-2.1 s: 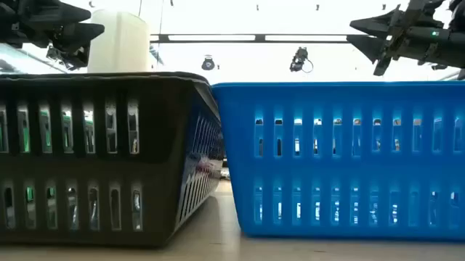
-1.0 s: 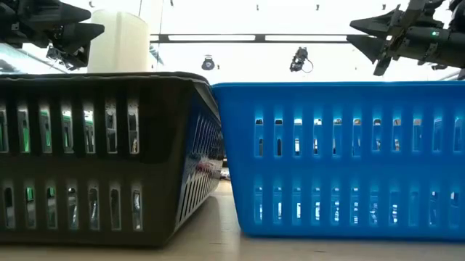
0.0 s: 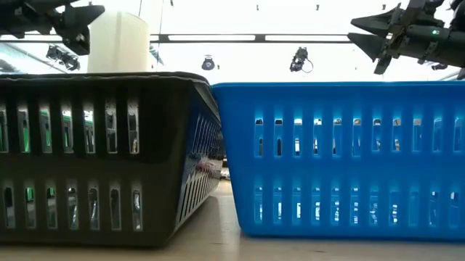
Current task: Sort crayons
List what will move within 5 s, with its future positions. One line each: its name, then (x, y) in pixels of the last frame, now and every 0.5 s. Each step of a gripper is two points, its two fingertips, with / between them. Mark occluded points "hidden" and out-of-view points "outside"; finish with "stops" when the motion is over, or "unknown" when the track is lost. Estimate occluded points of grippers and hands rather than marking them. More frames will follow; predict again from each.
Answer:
robot's left gripper: (103, 7)/outside (104, 10)/outside (133, 38)/(130, 28) (144, 64)/(145, 55) (146, 66)/(147, 57) (172, 71)/(175, 67) (186, 93)/(188, 93) (177, 99)/(179, 97) stops
robot's right gripper: (351, 21)/(348, 34) (356, 12)/(350, 27) (329, 65)/(330, 76) (297, 71)/(299, 79) (268, 100)/(270, 105) (274, 115)/(276, 117) (267, 122)/(271, 124) (297, 147)/(299, 145) (299, 172)/(302, 167) (296, 175)/(299, 174) (296, 175)/(297, 174)

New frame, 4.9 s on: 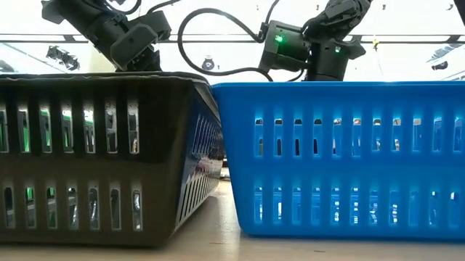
white marker with dark cap: hidden hidden hidden (327, 83) (348, 149) (346, 191) (346, 196) stops
robot's left gripper: (176, 101)/(178, 99) (174, 103)/(176, 101) (174, 103)/(176, 101) (176, 101)/(178, 98) (175, 102)/(178, 99) (176, 101)/(179, 98) (173, 104)/(176, 101) (172, 104)/(176, 100) (168, 98)/(170, 94) (174, 83)/(176, 79) (171, 86)/(173, 83)
robot's right gripper: (297, 175)/(298, 174) (290, 147)/(291, 147) (313, 93)/(312, 98) (365, 78)/(360, 86) (381, 120)/(372, 131) (316, 93)/(311, 104) (277, 130)/(278, 132) (262, 134)/(264, 135) (273, 149)/(276, 148) (275, 161)/(278, 160) (283, 172)/(286, 171)

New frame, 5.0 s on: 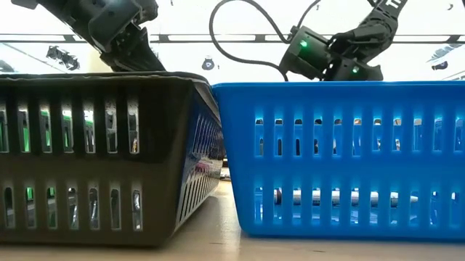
white marker with black lettering: hidden hidden hidden (328, 70) hidden hidden hidden (388, 206) stops
robot's left gripper: (171, 86)/(173, 83) (167, 91)/(167, 87) (155, 101)/(153, 98) (180, 81)/(180, 80) (174, 85)/(174, 83) (155, 85)/(152, 79) (153, 89)/(151, 83) (153, 89)/(152, 82) (156, 87)/(158, 81) (157, 120)/(163, 116) (168, 116)/(177, 113)
robot's right gripper: (282, 172)/(285, 171) (290, 176)/(290, 175) (302, 133)/(302, 134) (352, 67)/(346, 73) (389, 102)/(381, 109) (396, 124)/(377, 138) (331, 69)/(319, 84) (301, 101)/(297, 105) (289, 84)/(289, 89) (284, 84)/(285, 87) (283, 86)/(284, 89)

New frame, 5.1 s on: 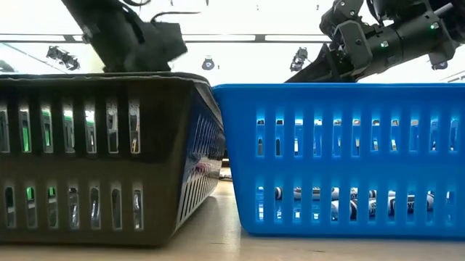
robot's left gripper: (167, 125)/(176, 125) (156, 157)/(168, 160) (148, 175)/(161, 178) (145, 181)/(149, 183) (135, 164)/(135, 164) (95, 78)/(95, 77) outside outside (52, 100)/(26, 89) (145, 107)/(134, 109) (169, 133)/(158, 134)
robot's right gripper: (283, 85)/(284, 88) (284, 82)/(283, 86) (284, 75)/(284, 79) (284, 73)/(283, 77) (285, 71)/(284, 76) (285, 74)/(284, 78) (285, 73)/(284, 77) (285, 73)/(284, 77) (284, 74)/(283, 78) stops

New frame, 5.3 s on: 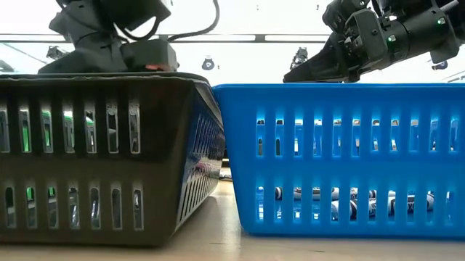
robot's left gripper: (152, 156)/(141, 157) (141, 179)/(130, 182) (136, 183)/(133, 184) (127, 161)/(127, 161) (75, 81)/(73, 80) outside outside outside outside (20, 155)/outside (94, 102)/(79, 99)

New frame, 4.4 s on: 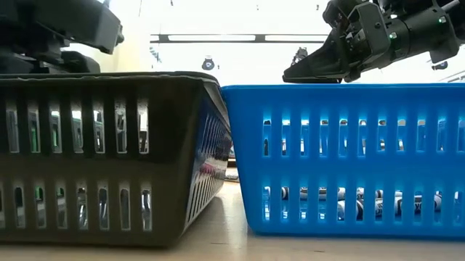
robot's left gripper: (33, 153)/(10, 157) (75, 100)/(56, 96) (156, 125)/(147, 126) (185, 148)/(178, 149) (186, 173)/(182, 174) (183, 181)/(181, 183) (176, 187)/(176, 188) (158, 142)/(157, 142) (92, 77)/(91, 76) (7, 89)/(4, 87) outside

